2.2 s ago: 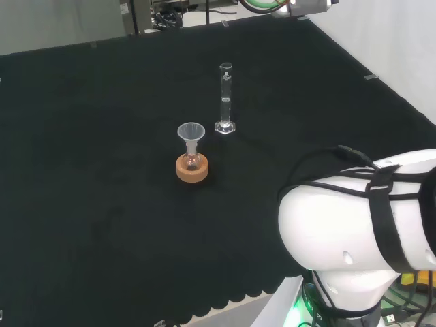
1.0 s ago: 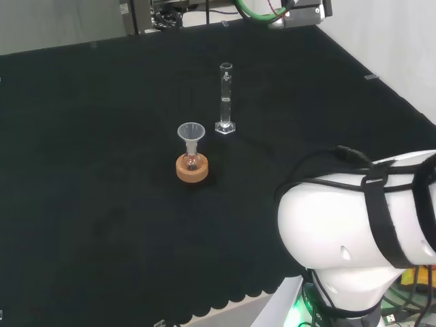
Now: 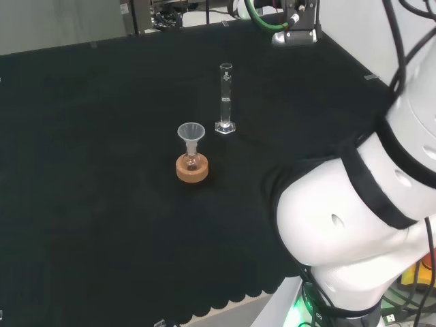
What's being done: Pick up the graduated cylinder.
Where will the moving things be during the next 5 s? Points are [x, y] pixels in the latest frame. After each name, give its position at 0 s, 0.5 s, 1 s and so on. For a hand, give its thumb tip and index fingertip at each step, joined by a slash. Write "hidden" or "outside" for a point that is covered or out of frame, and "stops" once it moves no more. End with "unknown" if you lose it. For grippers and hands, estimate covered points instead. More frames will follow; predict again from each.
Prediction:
white and black robot hand: outside outside outside outside [251, 40]/[255, 23] [245, 73]/[248, 43] [241, 83]/[242, 51] [236, 91]/[234, 60] [228, 95]/[223, 67] [225, 99]/[221, 71] [223, 102]/[219, 75]

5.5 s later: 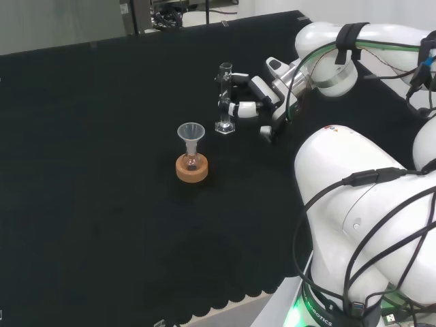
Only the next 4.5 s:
glass graduated cylinder: [225, 99] [225, 99] [225, 99] [225, 99] [226, 99] [226, 99] [227, 99] [231, 91] [236, 84] [241, 82]
white and black robot hand: [220, 106]/[217, 78] [218, 106]/[215, 80] [217, 106]/[214, 81] [217, 105]/[214, 82] [219, 103]/[216, 83] [219, 102]/[218, 84] [219, 101]/[221, 86] [222, 93]/[224, 78] [227, 88]/[227, 71] [231, 86]/[230, 69]

